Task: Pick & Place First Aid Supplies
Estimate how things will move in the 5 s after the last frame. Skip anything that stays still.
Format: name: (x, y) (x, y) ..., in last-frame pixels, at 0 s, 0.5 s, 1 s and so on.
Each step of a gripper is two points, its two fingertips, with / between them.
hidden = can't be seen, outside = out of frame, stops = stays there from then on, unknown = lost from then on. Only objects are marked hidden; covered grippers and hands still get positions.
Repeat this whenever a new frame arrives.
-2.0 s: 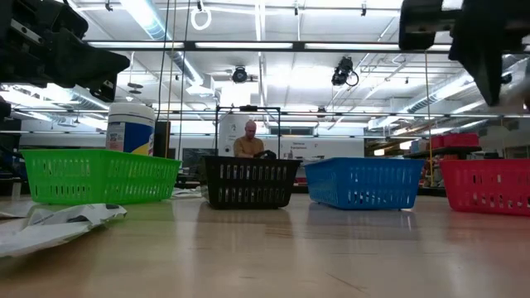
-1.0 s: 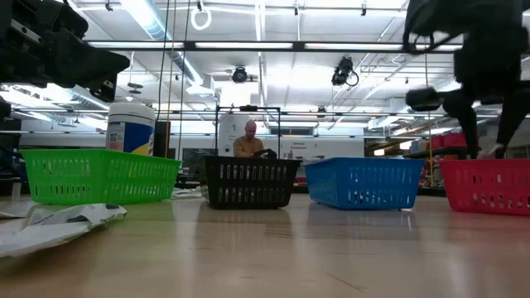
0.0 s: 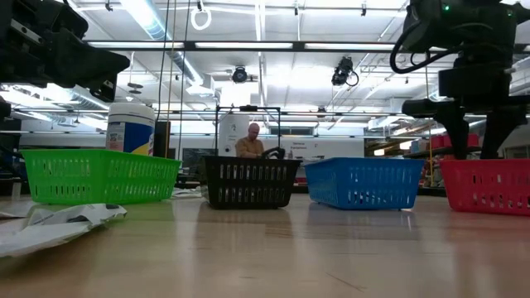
robot's right gripper: (480, 171)/(461, 169) (487, 166)/(453, 163) (470, 103)/(427, 102) outside/(470, 102) outside outside outside outside outside outside outside

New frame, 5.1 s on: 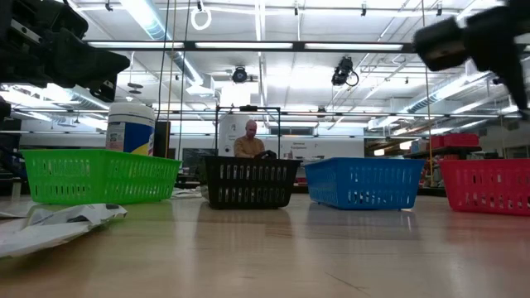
white gauze roll: hidden (443, 98) (385, 114) (366, 123) hidden hidden hidden hidden hidden hidden hidden
robot's right gripper: outside/(526, 122) (458, 98)/(422, 105) (385, 116)/(368, 120) (366, 124)/(352, 127) (361, 151)/(348, 152) (365, 169)/(350, 169) (364, 170)/(348, 169) (383, 145)/(355, 145) (441, 82)/(387, 91) outside/(452, 89) outside/(525, 170)

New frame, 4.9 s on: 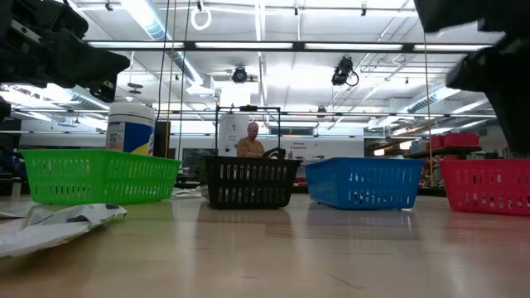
flat white dressing packet: hidden hidden hidden hidden hidden hidden hidden (420, 101) (373, 113) (382, 110) (444, 126)
robot's right gripper: outside/(519, 154) outside outside outside outside outside outside (379, 97)/(379, 97) (341, 117)/(341, 117) (356, 112)/(356, 112) (425, 127)/(425, 127)

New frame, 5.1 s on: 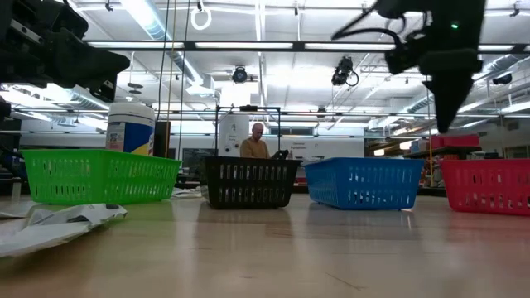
flat white dressing packet: (460, 130) (494, 156) hidden hidden hidden hidden hidden hidden hidden hidden hidden
robot's right gripper: (441, 132)/(441, 132) (475, 157)/(475, 157) (468, 161)/(468, 160) (450, 129)/(446, 135) outside/(479, 60) outside outside outside outside outside outside

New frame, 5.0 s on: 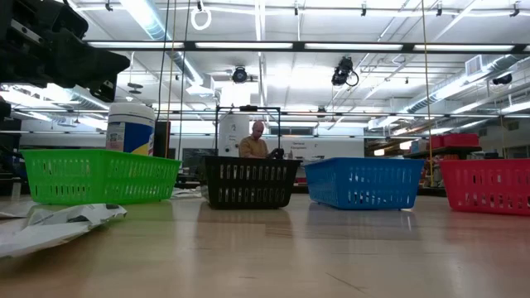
white packet with red print: hidden hidden hidden (506, 93) (495, 122) (491, 144) (499, 157) hidden hidden hidden hidden
robot's right gripper: outside outside outside outside/(519, 108) (522, 124)/(502, 130) (498, 142)/(488, 145) (522, 162)/(509, 163) (512, 163)/(489, 163) (494, 87)/(461, 106) outside/(483, 26) outside

